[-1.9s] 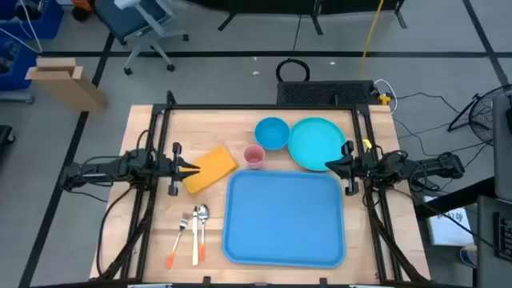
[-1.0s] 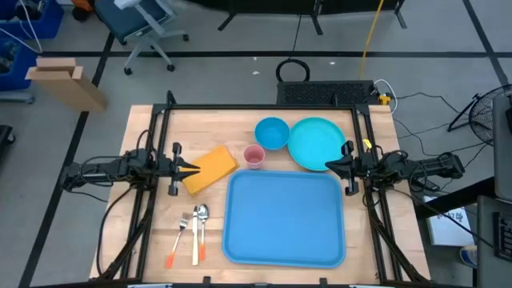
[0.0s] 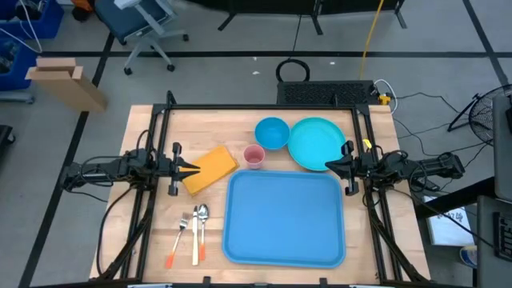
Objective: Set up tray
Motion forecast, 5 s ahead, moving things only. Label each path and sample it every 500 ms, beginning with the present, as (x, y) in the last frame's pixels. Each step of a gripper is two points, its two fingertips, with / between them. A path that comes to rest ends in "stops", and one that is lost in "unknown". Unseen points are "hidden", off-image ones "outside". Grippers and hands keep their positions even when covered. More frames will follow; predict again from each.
robot's right gripper: (323, 167)/(323, 167) (323, 167)/(323, 167) (323, 167)/(323, 167) (323, 167)/(323, 167) (323, 167)/(323, 167) (330, 144)/(330, 144) (342, 113)/(342, 113) (330, 112)/(333, 111) (325, 120)/(336, 114) (332, 125)/(343, 119) (329, 128)/(338, 124)

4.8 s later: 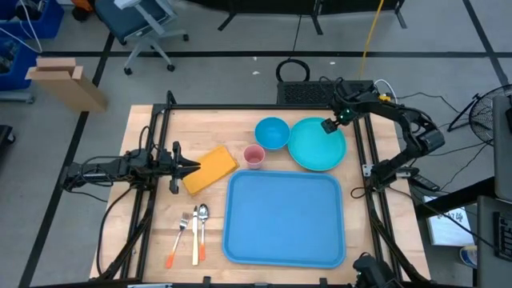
teal plate: (317, 144) (315, 144) (314, 145) (311, 139) (312, 125) (310, 126) (312, 168) (313, 200) (312, 211) (311, 217) (310, 223)
robot's right gripper: (330, 128)/(340, 123) (329, 129)/(337, 124) (329, 138)/(334, 136) (332, 130)/(332, 130) (338, 112)/(338, 112) (333, 110)/(333, 110) (326, 143)/(326, 143) (315, 169)/(315, 169) (308, 184)/(308, 184) (307, 187)/(307, 187) (306, 189)/(306, 189)

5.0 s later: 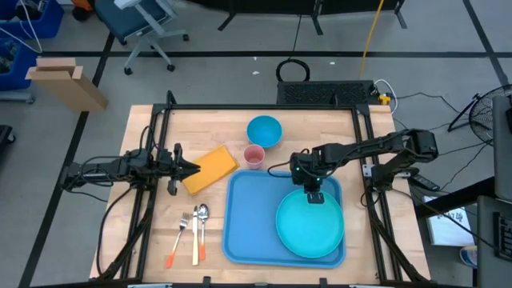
robot's left gripper: (201, 168)/(200, 171) (201, 167)/(200, 170) (201, 168)/(200, 170) (201, 167)/(200, 170) (200, 149)/(200, 152) (220, 119)/(222, 121) (260, 109)/(261, 115) (265, 105)/(268, 121) (261, 108)/(265, 122) (259, 112)/(263, 125) (261, 118)/(262, 119)
robot's right gripper: (306, 189)/(306, 189) (305, 188)/(305, 186) (304, 185)/(303, 180) (309, 170)/(309, 170) stops

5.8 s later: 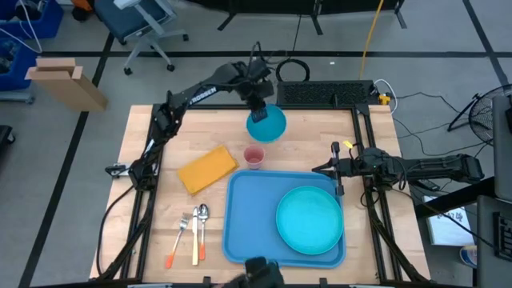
blue bowl: (266, 123) (274, 164) (289, 199) (300, 206) (295, 152) (303, 120) (310, 113) (314, 118) (313, 124) (312, 129) (308, 143)
robot's left gripper: (265, 112)/(265, 112) (278, 150)/(278, 150) (298, 181)/(297, 181) (306, 186)/(306, 186) (294, 135)/(294, 135) (293, 91)/(293, 92) (297, 94)/(297, 94) (304, 101)/(304, 102) (304, 102)/(304, 103) (303, 114)/(306, 125) (251, 108)/(255, 121)
robot's right gripper: (313, 169)/(313, 169) (319, 165)/(319, 165) (319, 158)/(319, 158) (318, 156)/(318, 156) (323, 141)/(323, 141) (330, 127)/(333, 125) (323, 126)/(333, 118) (319, 121)/(329, 115) (327, 116)/(328, 115) (324, 120)/(324, 120) (319, 128)/(319, 128)

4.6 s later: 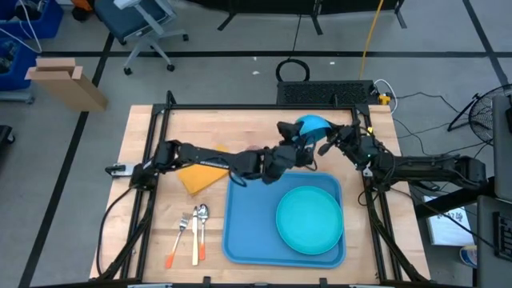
blue bowl: (312, 130) (307, 146) (306, 159) (312, 170) (315, 194) (316, 218) (315, 222) (316, 222) (314, 221) (310, 219) (308, 217)
robot's left gripper: (301, 116)/(304, 128) (241, 109)/(244, 118) (232, 152)/(232, 152) (218, 145)/(218, 146) (217, 146)/(218, 148) stops
robot's right gripper: (323, 121)/(323, 121) (316, 130)/(316, 130) (310, 139)/(310, 139) (314, 148)/(314, 148) (309, 177)/(309, 177) (313, 201)/(313, 201) (313, 202)/(313, 202) (314, 204)/(314, 204) (308, 202)/(308, 202) (309, 203)/(310, 198) (312, 194)/(311, 190)

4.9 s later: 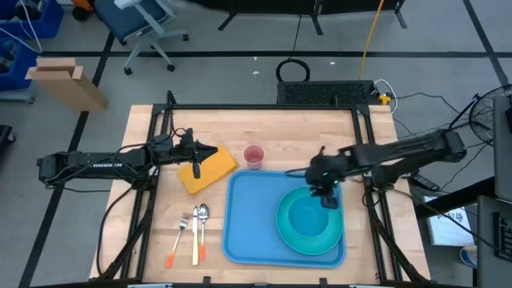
pink cup: (254, 156) (254, 156) (254, 156) (254, 156) (254, 156) (254, 156) (254, 156) (254, 156) (255, 160) (262, 170) (265, 180)
robot's left gripper: (218, 148)/(218, 150) (218, 148)/(218, 150) (217, 146)/(218, 148) (219, 139)/(220, 141) (243, 128)/(244, 130) (255, 131)/(257, 145) (255, 139)/(255, 154) (255, 143)/(256, 151) (258, 147)/(258, 147) (269, 160)/(269, 160) (267, 172)/(267, 172)
robot's right gripper: (312, 196)/(311, 191) (319, 178)/(319, 178) (317, 169)/(317, 169) (317, 162)/(317, 162) stops

